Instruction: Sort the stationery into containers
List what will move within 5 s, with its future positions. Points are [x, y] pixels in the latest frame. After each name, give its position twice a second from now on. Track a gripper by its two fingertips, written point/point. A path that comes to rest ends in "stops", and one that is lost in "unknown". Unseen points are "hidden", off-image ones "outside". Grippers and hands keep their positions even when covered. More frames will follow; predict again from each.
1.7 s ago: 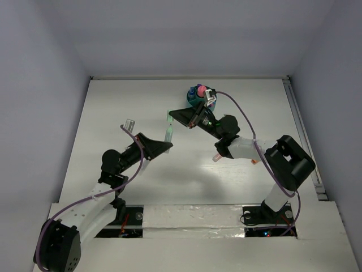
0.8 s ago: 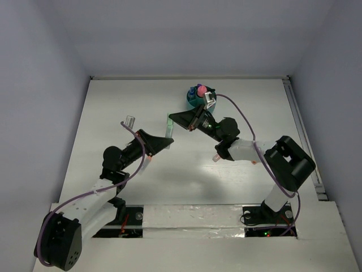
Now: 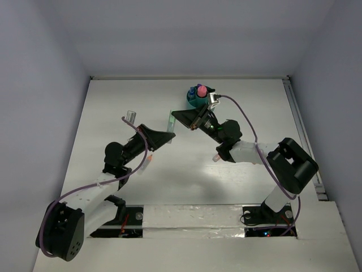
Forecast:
green highlighter: [171, 129] [175, 129] [174, 129] [170, 130] [176, 119] [188, 99] hidden hidden hidden [201, 105] [201, 105]
green cap: [173, 116] [178, 115] [180, 115] [179, 117] [184, 107] [194, 88] hidden hidden hidden [205, 104] [205, 104]
robot's left gripper: [174, 132]/[174, 132] [177, 133]/[178, 133] [180, 131]/[180, 131] [178, 125]/[178, 125] [173, 130]/[177, 131] [155, 129]/[169, 133] [145, 128]/[162, 133] [144, 128]/[161, 134] [141, 127]/[159, 131] [127, 124]/[147, 125] [124, 124]/[144, 124]
robot's right gripper: [171, 114]/[170, 114] [176, 115]/[175, 115] [180, 114]/[180, 114] [184, 114]/[184, 113] [175, 113]/[176, 113] [193, 85]/[196, 85] [199, 86]/[202, 85] [198, 91]/[201, 90] [195, 90]/[209, 87] [159, 144]/[167, 140] [142, 168]/[156, 162]

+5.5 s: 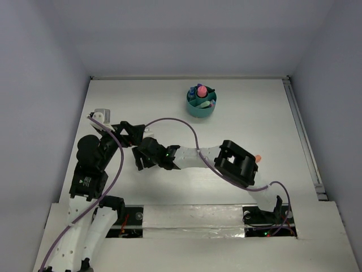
grey highlighter with orange tip: [145, 164] hidden hidden hidden [180, 131] [181, 132] [181, 134] [181, 135] [178, 137] [178, 141] [178, 142]
robot's left gripper: [124, 124]/[144, 124] [123, 124]/[143, 124] [123, 124]/[143, 124] [135, 129]/[151, 129] [171, 149]/[183, 150] [179, 141]/[185, 141] [180, 139]/[184, 139] [182, 140]/[183, 140] [179, 143]/[181, 143] [179, 146]/[180, 147] [179, 147]/[181, 149]
robot's right gripper: [137, 163]/[149, 158] [149, 159]/[154, 156] [152, 158]/[160, 154] [174, 151]/[178, 150] [177, 125]/[181, 125] [179, 130]/[183, 130] [176, 131]/[180, 131] [176, 133]/[180, 133] [216, 125]/[217, 125] [251, 150]/[265, 159] [254, 155]/[263, 162]

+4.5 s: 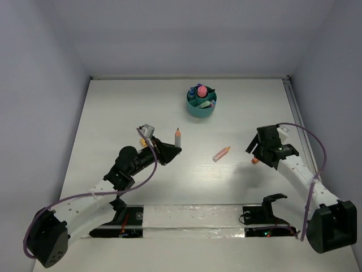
grey highlighter with orange tip: [178, 141] [178, 142] [179, 143] [178, 143] [178, 143] [178, 143] [178, 143] [179, 143] [181, 145] stops
orange cap: [256, 159] [256, 159] [255, 158] [253, 157] [253, 156] [253, 156] [252, 156] [247, 154] [233, 136] [212, 122] [183, 119]
robot's left gripper: [179, 146]/[180, 147] [179, 147]/[181, 149] [180, 148]/[181, 149] [180, 148]/[181, 149] [180, 148]/[181, 149] [180, 148]/[181, 149] [180, 148]/[181, 149] [179, 148]/[181, 149] [181, 149]/[182, 151] [184, 153]/[185, 154] [183, 152]/[185, 153]
robot's right gripper: [251, 150]/[265, 159] [254, 155]/[263, 162] [254, 154]/[260, 159] [251, 150]/[259, 157] [248, 150]/[260, 158] [247, 151]/[260, 157] [245, 151]/[254, 154] [244, 153]/[252, 156] [247, 148]/[251, 150] [204, 114]/[207, 114] [183, 111]/[186, 111]

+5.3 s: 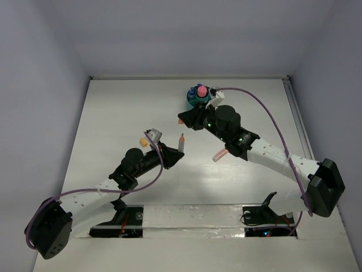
grey highlighter with orange tip: [181, 146] [179, 145] [178, 144] [177, 145] [176, 146] [176, 149] [177, 151] [178, 151] [180, 145] [196, 110] hidden
orange cap: [181, 120] [180, 125] [178, 129] [176, 133] [176, 136] [177, 138] [178, 142] [179, 142] [182, 136] [198, 100] hidden
robot's left gripper: [182, 151]/[183, 152] [179, 149]/[181, 150] [179, 149]/[180, 150] [178, 149]/[179, 150] [176, 150]/[178, 151] [177, 153]/[178, 154] [176, 155]/[178, 156] [177, 157]/[179, 158] [179, 152]/[182, 153] [168, 144]/[181, 149] [167, 146]/[180, 151]
robot's right gripper: [179, 113]/[183, 113] [178, 120]/[181, 120] [176, 123]/[179, 123] [175, 126]/[178, 126] [172, 130]/[176, 130] [174, 135]/[178, 135] [175, 138]/[178, 138] [176, 142]/[179, 142] [180, 133]/[184, 134] [199, 92]/[204, 93] [197, 82]/[202, 82]

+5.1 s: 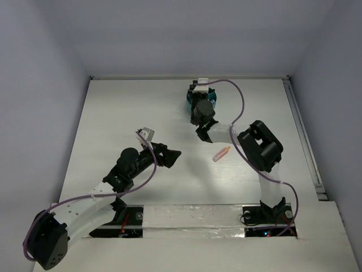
pink highlighter with yellow tip: [221, 154] [221, 154] [221, 154] [221, 154] [221, 154] [223, 151] [224, 150] [200, 148] [190, 144] [187, 144] [185, 143]
robot's left gripper: [167, 145]/[180, 151] [168, 146]/[181, 152] [168, 146]/[181, 152] [167, 145]/[180, 151] [167, 144]/[180, 151] [168, 146]/[181, 152] [175, 152]/[185, 157] [185, 157]/[192, 160] [188, 153]/[192, 154] [188, 150]/[191, 150] [186, 149]/[187, 149]
robot's right gripper: [197, 81]/[202, 81] [197, 86]/[202, 87] [193, 87]/[208, 88] [206, 108]/[206, 108] [213, 153]/[228, 155] [216, 151]/[226, 154] [218, 150]/[222, 151] [200, 147]/[204, 147] [185, 141]/[188, 142] [184, 145]/[187, 145] [180, 145]/[187, 145]

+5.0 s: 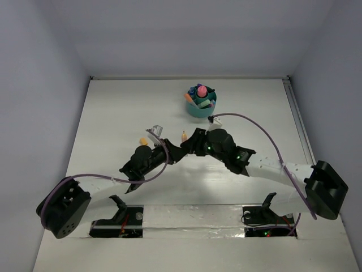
pink highlighter with yellow tip: [185, 143] [163, 133] [142, 122] [143, 126] [147, 127] [153, 130] [169, 139] [176, 143] [180, 139] stops
yellow cap: [144, 142] hidden [144, 142] hidden hidden [159, 149] hidden [183, 118] [182, 124] stops
robot's left gripper: [186, 149]/[187, 149] [166, 139]/[168, 139] [148, 128]/[150, 128] [148, 132]/[150, 132] [148, 132]/[150, 133] [154, 135]/[156, 135] [171, 145]/[173, 145] [177, 149]/[179, 149] [181, 145]/[183, 146] [183, 145]/[185, 146] [184, 144]/[186, 144]
robot's right gripper: [180, 145]/[187, 145] [188, 136]/[189, 136] [153, 136]/[162, 134] [139, 143]/[149, 137] [140, 143]/[147, 138] [148, 143]/[152, 141] [176, 119]/[180, 118] [181, 112]/[185, 112] [180, 119]/[184, 119] [180, 118]/[183, 118] [181, 116]/[184, 116]

